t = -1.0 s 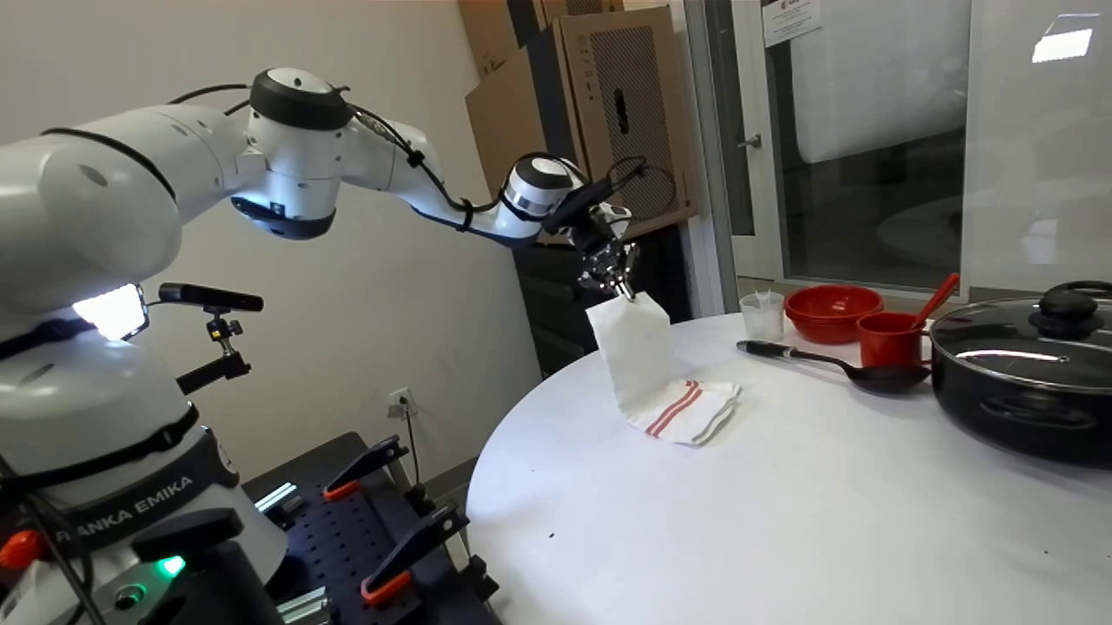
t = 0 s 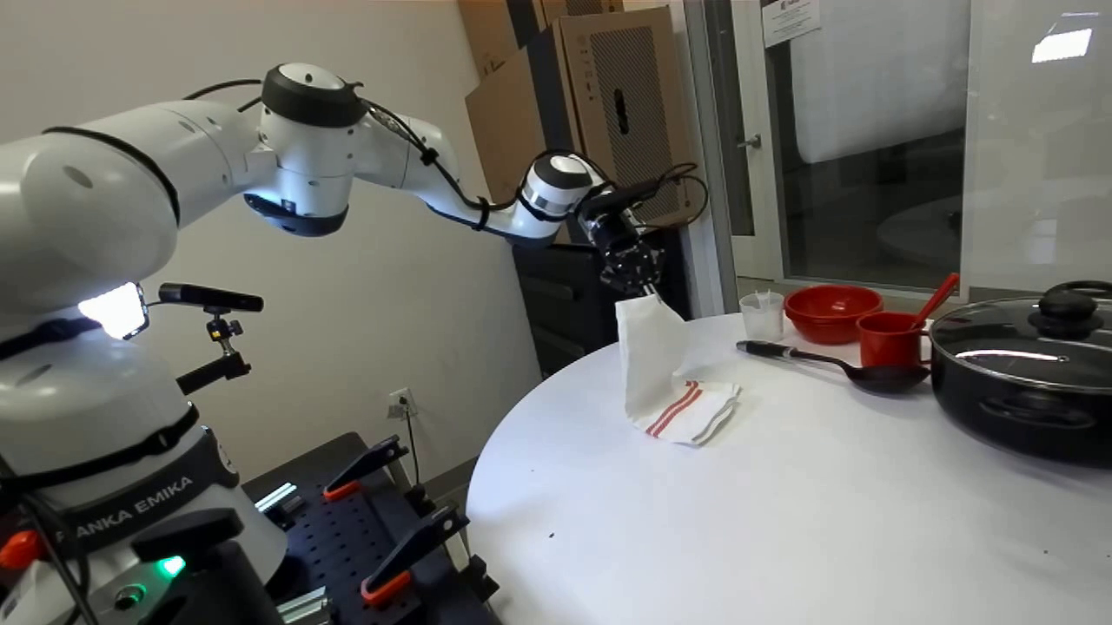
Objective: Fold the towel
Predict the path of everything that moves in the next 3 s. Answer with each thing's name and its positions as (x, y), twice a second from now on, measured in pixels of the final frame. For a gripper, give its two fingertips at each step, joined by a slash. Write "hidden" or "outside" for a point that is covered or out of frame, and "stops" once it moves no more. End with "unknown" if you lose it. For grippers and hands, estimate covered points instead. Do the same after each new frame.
white towel with red stripes: (669, 379) (676, 381) (677, 391) (679, 396) (684, 405) stops
gripper: (657, 302)/(655, 303) (680, 306)/(679, 306) (673, 341)/(672, 342) (686, 352)/(683, 353) (701, 351)/(675, 353) (702, 336)/(659, 338) (638, 306)/(591, 312)

